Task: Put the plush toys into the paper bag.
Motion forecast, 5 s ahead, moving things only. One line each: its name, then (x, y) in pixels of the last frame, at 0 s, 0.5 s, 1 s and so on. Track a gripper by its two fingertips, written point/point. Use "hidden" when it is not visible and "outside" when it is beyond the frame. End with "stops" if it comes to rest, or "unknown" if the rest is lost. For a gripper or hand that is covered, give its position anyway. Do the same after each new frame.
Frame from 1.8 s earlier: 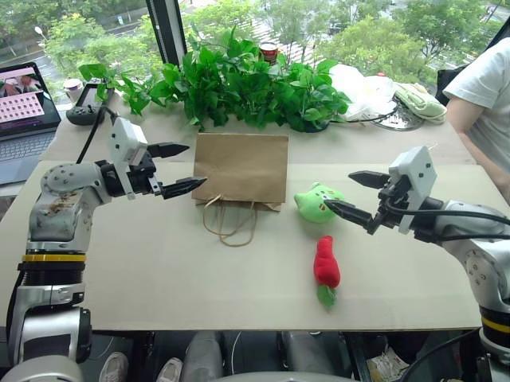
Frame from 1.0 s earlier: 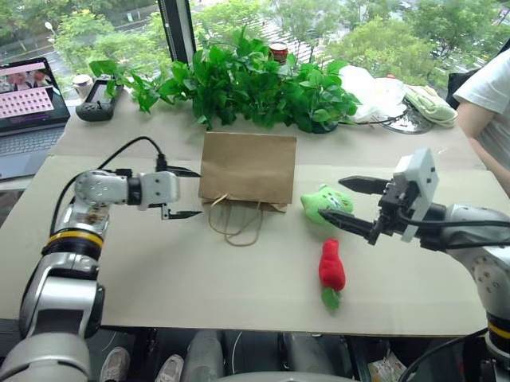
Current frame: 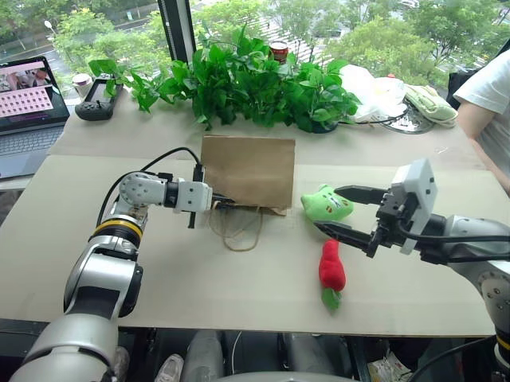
brown paper bag: (247, 174) (247, 170) (246, 166) (251, 166) stops
green plush toy: (327, 205) (325, 205) (324, 204) (322, 203) (321, 202) (321, 202) (321, 203) (320, 203) (320, 204) (307, 197) (282, 185)
left gripper: (234, 201)/(234, 205) (236, 182)/(236, 186) (238, 164)/(238, 167) (244, 153)/(244, 156) (246, 147)/(246, 150) stops
right gripper: (334, 190)/(313, 223) (307, 193)/(294, 213) (279, 196)/(275, 204) (260, 191)/(259, 194) (257, 198)/(256, 201) (261, 200)/(259, 203) (297, 194)/(295, 198) (320, 194)/(308, 206) (323, 197)/(311, 211) (309, 190)/(301, 203) (285, 176)/(279, 191)

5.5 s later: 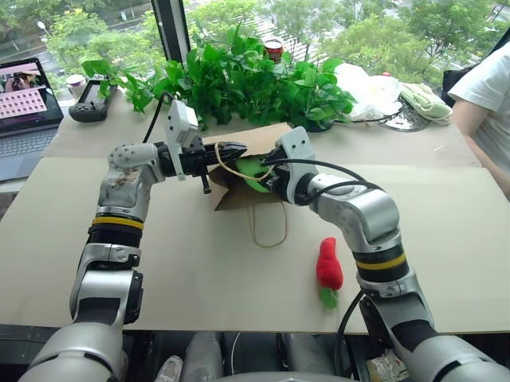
red plush pepper with green leaf: (329, 271) (331, 272) (331, 272) (326, 267) (303, 241) (279, 215) (254, 193) (240, 185) (236, 184) stops
right gripper: (261, 162)/(257, 180) (286, 177)/(270, 197) (315, 213)/(289, 234) (330, 249)/(308, 269) (307, 228)/(291, 245) (284, 208)/(273, 222) (258, 187)/(251, 199) (244, 170)/(231, 185) (255, 176)/(237, 193) (263, 196)/(248, 215) (256, 211)/(247, 224)

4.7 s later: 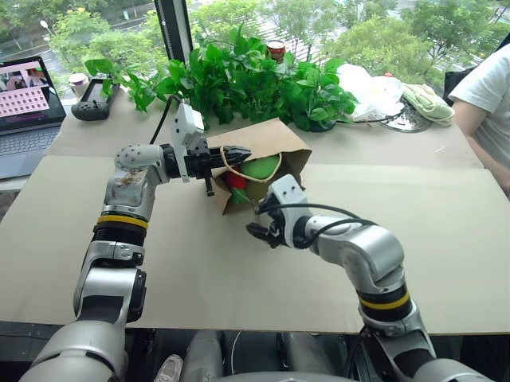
brown paper bag: (257, 166) (257, 166) (260, 168) (267, 172) (270, 173) (269, 174) (269, 174) (271, 174) (270, 174) (270, 171) (270, 166)
green plush toy: (260, 168) (260, 168) (265, 169) (273, 170) (273, 173) (273, 174) (273, 174) (274, 175) (272, 174) hidden hidden
red plush pepper with green leaf: (236, 182) (236, 182) (248, 184) (268, 188) (274, 190) (274, 192) (274, 192) (277, 193) (265, 190) hidden hidden
left gripper: (251, 151)/(251, 154) (251, 151)/(251, 154) (252, 148)/(253, 151) (254, 142)/(255, 145) (245, 137)/(253, 142) (234, 130)/(253, 138) (214, 164)/(229, 170) (222, 181)/(237, 194) (237, 190)/(255, 211) (243, 190)/(261, 213) (245, 181)/(268, 201)
right gripper: (259, 205)/(245, 227) (254, 215)/(249, 223) (267, 202)/(265, 206) (291, 176)/(288, 179) (297, 159)/(284, 170) (317, 136)/(284, 160) (325, 169)/(307, 194) (301, 201)/(300, 203) (274, 186)/(273, 189) (269, 178)/(268, 181) (265, 178)/(264, 181)

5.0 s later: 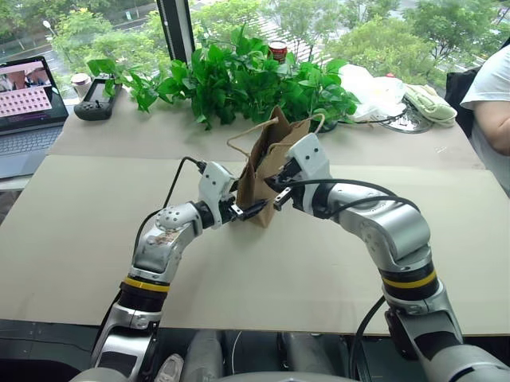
brown paper bag: (270, 166) (273, 161) (274, 157) (271, 166) (270, 209) (269, 219) (267, 219) stops
green plush toy: hidden (271, 166) (270, 162) hidden (281, 224) stops
red plush pepper with green leaf: hidden (259, 169) (258, 164) (250, 171) (248, 206) (248, 216) (243, 215) (238, 218) (236, 221) (235, 224) (232, 222)
left gripper: (245, 181)/(268, 201) (252, 185)/(254, 187) (251, 178)/(253, 181) (241, 185)/(242, 188) (231, 213)/(231, 216) (226, 222)/(225, 226) (218, 207)/(218, 221) (208, 204)/(208, 220) (204, 211)/(204, 228) (200, 219)/(201, 236) (207, 207)/(205, 224)
right gripper: (265, 178)/(264, 181) (265, 179)/(264, 181) (290, 197)/(289, 199) (329, 195)/(329, 198) (343, 194)/(343, 197) (347, 188)/(347, 190) (353, 184)/(353, 186) (355, 186)/(355, 189) (352, 189)/(352, 192) (349, 192)/(349, 194) (343, 192)/(343, 194)

